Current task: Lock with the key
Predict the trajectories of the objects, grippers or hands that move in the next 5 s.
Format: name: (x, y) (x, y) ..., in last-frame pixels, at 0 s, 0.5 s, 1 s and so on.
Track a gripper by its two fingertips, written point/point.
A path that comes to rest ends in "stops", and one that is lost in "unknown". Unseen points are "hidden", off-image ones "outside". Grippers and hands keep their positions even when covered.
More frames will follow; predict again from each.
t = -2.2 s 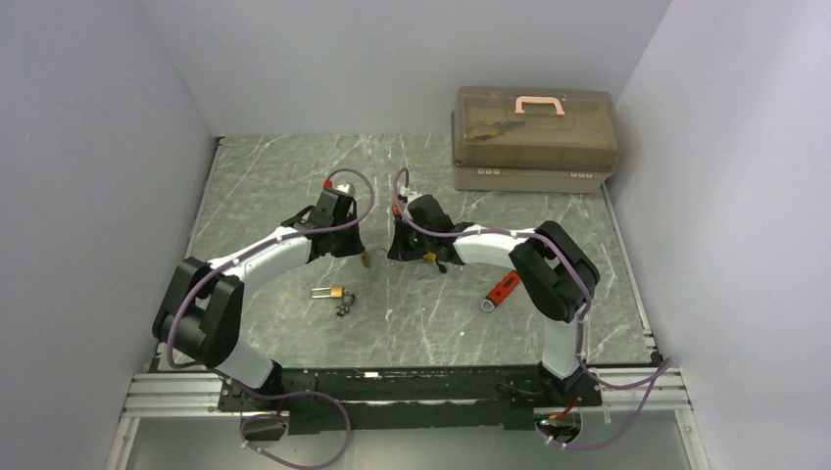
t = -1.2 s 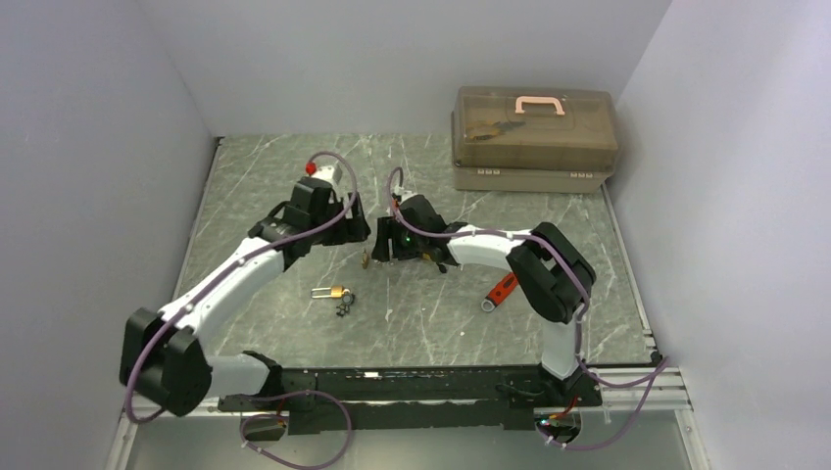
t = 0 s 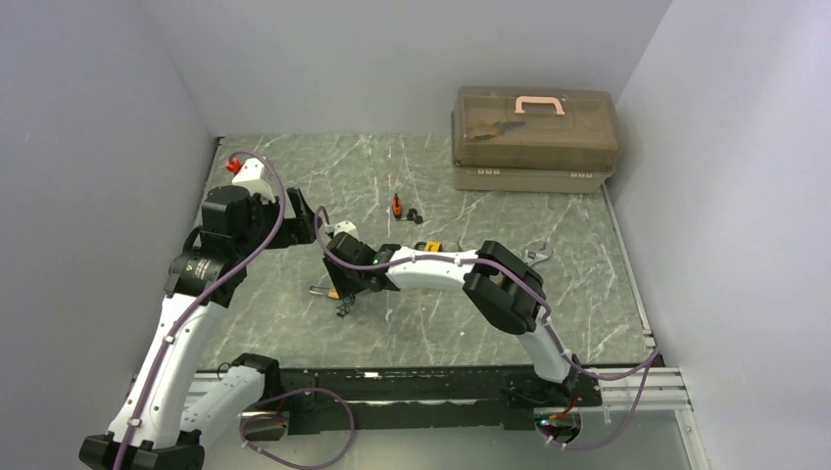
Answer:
long-shackle brass padlock: (328, 292) (357, 287) hidden hidden hidden hidden hidden hidden hidden (390, 296) (391, 306)
bunch of keys: (344, 306) (365, 310) (404, 328) (399, 322) (400, 323) (400, 323) (400, 322) (399, 320) (402, 322) (409, 336) (413, 341)
robot's left gripper: (282, 223)/(320, 220) (288, 223)/(326, 221) (301, 234)/(336, 232) (302, 234)/(337, 233) (304, 234)/(338, 233) (304, 234)/(338, 234) (304, 235)/(338, 235) (304, 236)/(338, 236) (332, 235)/(358, 245) (370, 244)/(374, 271) (383, 272)/(380, 290)
robot's right gripper: (340, 290)/(357, 281) (369, 296)/(374, 293) (391, 311)/(413, 299) (381, 304)/(402, 293) (379, 301)/(396, 292) (384, 304)/(409, 297) (400, 295)/(424, 292) (401, 292)/(414, 291) (401, 295)/(412, 290) (394, 302)/(398, 293) (395, 309)/(396, 299)

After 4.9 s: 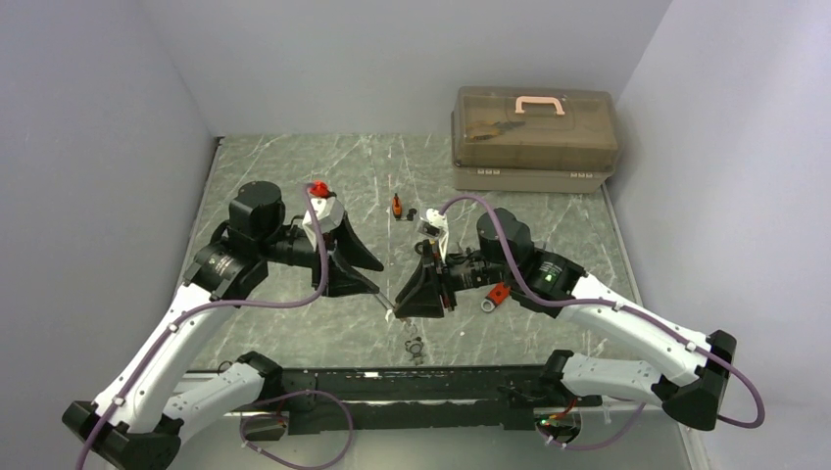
long-shackle brass padlock: (391, 306) (392, 305) (395, 305) (395, 303) (399, 287) (403, 247) (403, 220) (403, 221) (404, 224) (400, 229) (400, 231)
bunch of keys: (414, 343) (411, 335) (422, 331) (427, 329) (427, 310) (419, 272) (421, 246) (423, 245) (421, 250) (418, 255) (422, 257)
robot's left gripper: (382, 267)/(379, 288) (385, 284)/(382, 295) (385, 288)/(382, 298) (385, 288)/(383, 299) (388, 283)/(388, 283) (387, 231)/(387, 231) (386, 214)/(386, 214) (386, 211)/(386, 211) (384, 217)/(385, 221) (376, 221)/(378, 230) (378, 225)/(378, 226)
robot's right gripper: (395, 311)/(396, 300) (395, 308)/(396, 297) (397, 308)/(398, 297) (400, 308)/(401, 297) (395, 298)/(404, 270) (413, 235)/(419, 211) (410, 229)/(410, 217) (410, 224)/(410, 220) (410, 228)/(410, 224) (411, 233)/(410, 229) (412, 236)/(411, 232)

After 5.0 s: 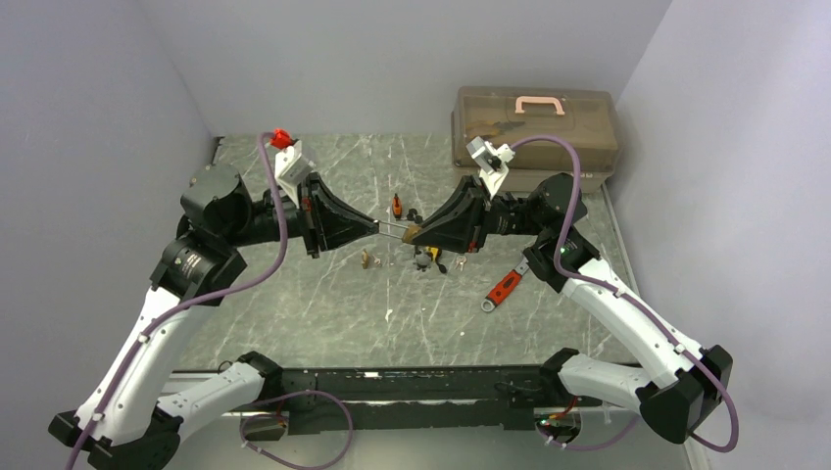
long-shackle brass padlock: (400, 231) (401, 234) (400, 234) (399, 234) (399, 234) (392, 234) (395, 239) (392, 233) (389, 234) (386, 231) (371, 226)
bunch of keys: (422, 257) (425, 257) (423, 257) (422, 257) (422, 258) (417, 256) (418, 263) (416, 249) (405, 256) (403, 256) (407, 264)
robot's left gripper: (378, 225)/(378, 226) (380, 228)/(380, 228) (381, 229)/(381, 229) (383, 227)/(383, 227) (385, 226)/(385, 227) (388, 234)/(391, 242) (380, 230)/(382, 234) (377, 227)/(377, 227) (374, 227)/(374, 227) (372, 226)/(372, 226) (358, 222)/(358, 222)
robot's right gripper: (412, 236)/(411, 232) (411, 238)/(410, 234) (407, 240)/(406, 236) (405, 240)/(404, 236) (404, 240)/(403, 236) (398, 237)/(398, 233) (401, 245)/(400, 241) (404, 257)/(403, 234) (399, 253)/(400, 242) (399, 244)/(399, 243) (403, 248)/(404, 248)

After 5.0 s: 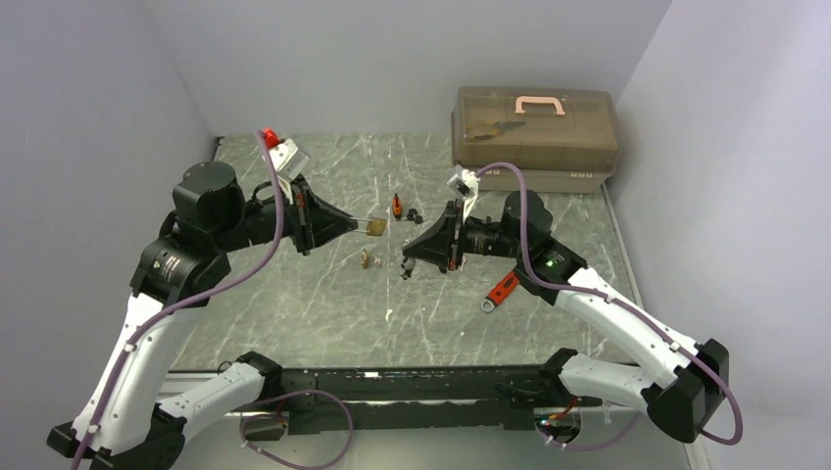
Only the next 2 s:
long-shackle brass padlock: (370, 226) (366, 239) (381, 290) (396, 299) (403, 300)
bunch of keys: (408, 265) (403, 276) (410, 308) stops
robot's left gripper: (357, 222)/(357, 222) (358, 232)/(358, 233) (376, 287)/(376, 287) (380, 291)/(389, 294) (366, 253)/(398, 264)
robot's right gripper: (404, 249)/(404, 248) (401, 264)/(402, 264) (407, 298)/(408, 298) (402, 297)/(406, 297) (393, 290)/(421, 284)

